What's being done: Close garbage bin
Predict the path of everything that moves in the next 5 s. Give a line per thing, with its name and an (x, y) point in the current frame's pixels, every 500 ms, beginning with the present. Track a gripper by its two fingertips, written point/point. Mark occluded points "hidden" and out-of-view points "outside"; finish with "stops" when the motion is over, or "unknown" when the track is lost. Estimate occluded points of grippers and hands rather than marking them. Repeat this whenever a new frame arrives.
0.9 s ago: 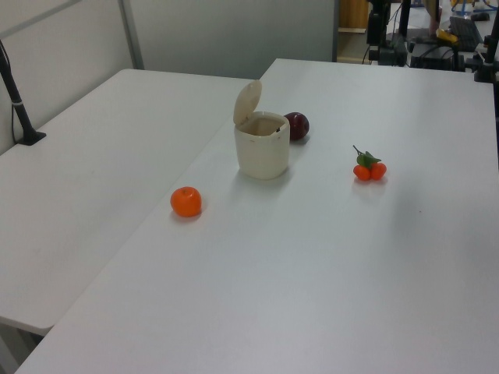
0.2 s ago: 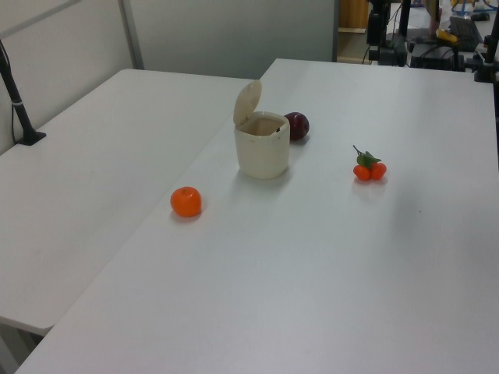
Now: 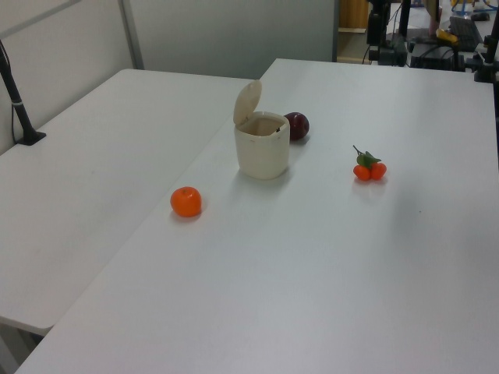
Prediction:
cream garbage bin lid: (247, 102) (247, 102) (247, 102) (247, 102) (247, 102) (247, 102) (247, 102) (252, 106) (256, 118) (260, 123) (260, 124)
gripper: (380, 43)/(374, 60) (377, 55)/(375, 59) (372, 57)/(371, 58) (317, 57)/(316, 57) (271, 57)/(271, 57) (250, 69)/(250, 69) (247, 76)/(247, 76) (260, 87)/(260, 88) (273, 111)/(273, 111) (275, 122)/(275, 122) (275, 124)/(275, 124)

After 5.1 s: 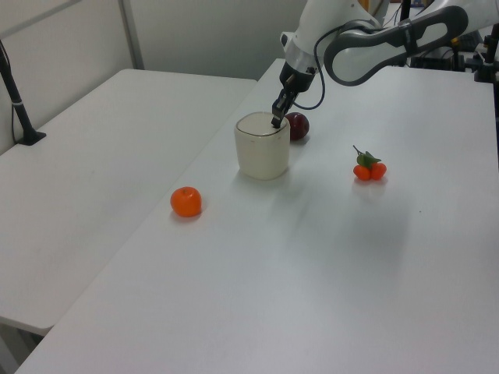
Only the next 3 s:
gripper: (275, 124)/(275, 124) (275, 125)/(275, 125) (275, 125)/(275, 125) (275, 124)/(275, 125) (299, 99)/(299, 99) (345, 77)/(344, 78) (377, 59)/(373, 64)

